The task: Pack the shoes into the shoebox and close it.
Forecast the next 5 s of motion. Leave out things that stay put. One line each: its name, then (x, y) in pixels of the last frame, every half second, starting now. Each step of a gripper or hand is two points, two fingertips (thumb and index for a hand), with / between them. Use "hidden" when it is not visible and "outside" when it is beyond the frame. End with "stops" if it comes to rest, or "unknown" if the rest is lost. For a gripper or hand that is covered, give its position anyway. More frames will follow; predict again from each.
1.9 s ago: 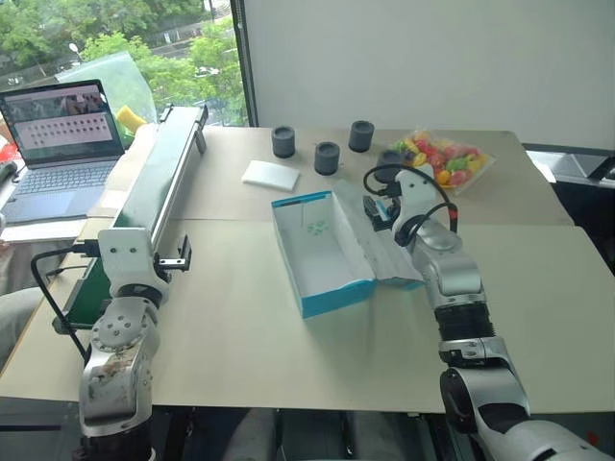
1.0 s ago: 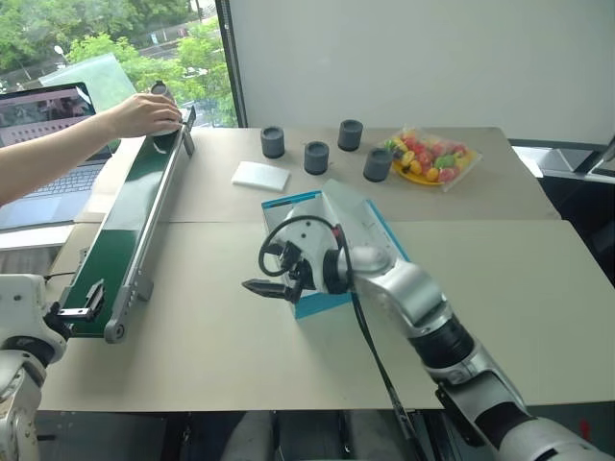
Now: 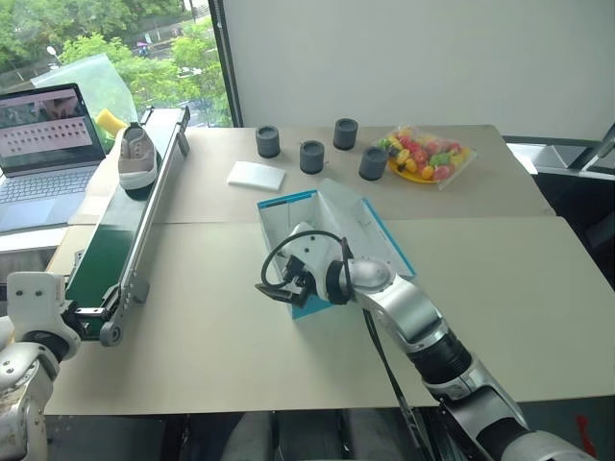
grey shoe with white sole: (137, 158) (124, 190) (107, 227) (94, 260) (82, 271) (76, 256) (72, 217) (139, 185) (238, 189) (260, 191) (262, 192)
left gripper: (46, 285)/(117, 286) (44, 291)/(115, 292) (43, 296)/(113, 298) (52, 296)/(110, 298) (63, 291)/(105, 294) (70, 277)/(103, 281) (75, 247)/(105, 250) (141, 225)/(167, 227) (228, 229)/(254, 230) (249, 231)/(274, 233) (250, 233)/(276, 234)
right gripper: (255, 286)/(258, 283) (251, 275)/(254, 272) (248, 271)/(251, 268) (246, 268)/(249, 265) (247, 261)/(250, 258) (247, 257)/(250, 254) (246, 255)/(249, 252) (247, 240)/(252, 241) (257, 186)/(266, 209) (253, 184)/(262, 202) (253, 192)/(260, 199)

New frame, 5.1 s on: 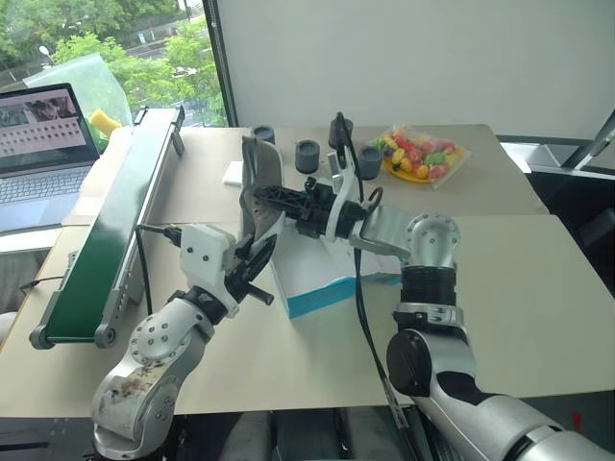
grey shoe with white sole: (262, 192) (280, 177) (306, 233) (301, 232) (302, 236) (293, 241) (294, 241) stops
grey shoe with white sole: hidden hidden hidden hidden hidden hidden hidden (151, 114) (148, 127) (136, 151) (122, 181)
left gripper: (250, 233)/(276, 234) (238, 238)/(269, 255) (212, 258)/(237, 282) (216, 274)/(238, 301) (219, 274)/(241, 301) (219, 273)/(242, 301) (176, 274)/(212, 295) (96, 276)/(155, 283) (55, 277)/(125, 278) (51, 273)/(121, 272) (47, 276)/(117, 274)
right gripper: (254, 194)/(259, 199) (277, 171)/(282, 177) (302, 231)/(305, 235) (294, 226)/(297, 230) (293, 227)/(297, 231) (272, 235)/(280, 223) (268, 222)/(277, 217) (261, 259)/(272, 255) (255, 270)/(268, 268) (254, 280)/(267, 277) (253, 285)/(266, 282)
human hand: outside outside outside outside outside outside outside (146, 106)/(162, 102) (121, 140)/(121, 124) (40, 254)/(41, 262) (19, 245)/(25, 257)

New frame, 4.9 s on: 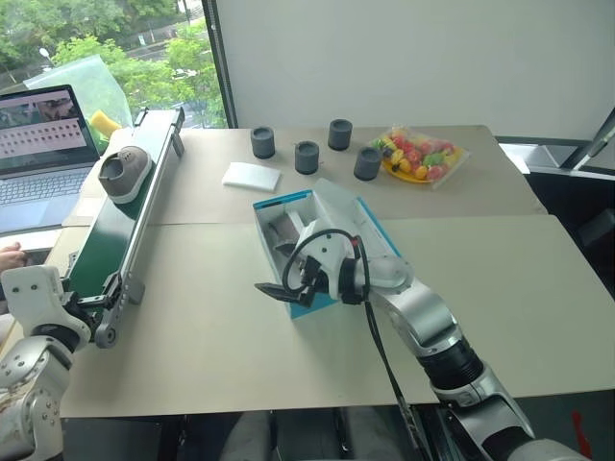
grey shoe with white sole: (125, 174) (109, 207) (92, 245) (94, 269) (159, 241) (224, 213) (259, 200) (270, 199) (268, 194) (294, 211) (309, 239)
left gripper: (48, 275)/(118, 273) (43, 280)/(111, 278) (43, 285)/(106, 287) (64, 284)/(115, 289) (131, 262)/(176, 265) (199, 239)/(237, 241) (236, 227)/(269, 229) (248, 227)/(279, 230) (236, 232)/(277, 243) (229, 256)/(266, 282) (226, 273)/(258, 309)
right gripper: (254, 285)/(266, 282) (252, 284)/(265, 281) (252, 281)/(264, 279) (252, 270)/(265, 269) (260, 240)/(271, 247) (268, 210)/(277, 226) (257, 200)/(267, 218) (245, 202)/(252, 212) (250, 198)/(256, 205) (281, 218)/(286, 223) (299, 248)/(303, 251)
human hand: (19, 245)/(26, 256) (16, 246)/(23, 257) (10, 248)/(20, 258) (4, 250)/(18, 258) stops

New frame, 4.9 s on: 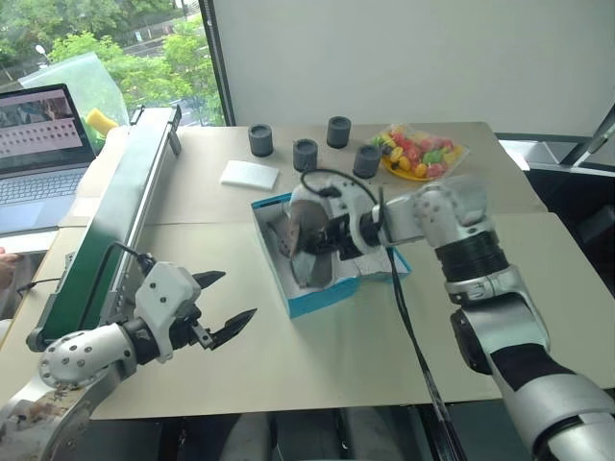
grey shoe with white sole: (312, 235) (296, 253) (287, 263) (286, 263) (285, 265) (289, 267) (295, 267) (298, 267) (297, 266) (294, 266) (287, 266)
blue shoebox with hinged lid: (324, 250) (320, 252) (317, 253) (316, 253) (314, 253) (316, 253) (321, 251) (323, 250) (322, 249) (321, 246) (320, 236)
left gripper: (226, 273)/(258, 308) (229, 274)/(261, 310) (232, 273)/(264, 309) (234, 270)/(265, 306) (233, 268)/(264, 305) (233, 268)/(264, 304) (233, 267)/(263, 304) (233, 264)/(262, 302) (231, 259)/(260, 297) stops
right gripper: (302, 244)/(306, 248) (288, 264)/(293, 263) (276, 252)/(282, 247) (268, 234)/(272, 229) (261, 251)/(265, 247) (271, 217)/(274, 214) (346, 251)/(348, 247) (388, 290)/(390, 285) (383, 284)/(387, 279) (379, 270)/(384, 265) (375, 240)/(380, 236)
human hand: (3, 249)/(19, 257) (2, 253)/(16, 260) (2, 254)/(15, 260) (1, 256)/(12, 261) (1, 260)/(10, 264) (2, 256)/(13, 261) (7, 250)/(22, 256) (10, 247)/(25, 255) (9, 248)/(25, 256) (6, 253)/(19, 260) (1, 262)/(10, 267)

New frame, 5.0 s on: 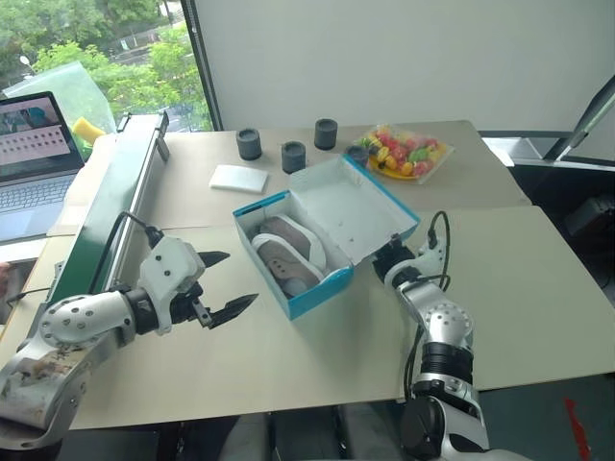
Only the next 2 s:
blue shoebox with hinged lid: (320, 236) (289, 249) (288, 249) (294, 249) (299, 249)
left gripper: (230, 255)/(258, 295) (230, 255)/(258, 295) (228, 256)/(258, 295) (190, 253)/(231, 276) (153, 250)/(204, 256)
right gripper: (375, 240)/(380, 236) (301, 196)/(305, 192) (258, 232)/(261, 230) (313, 207)/(318, 204) (369, 182)/(374, 179)

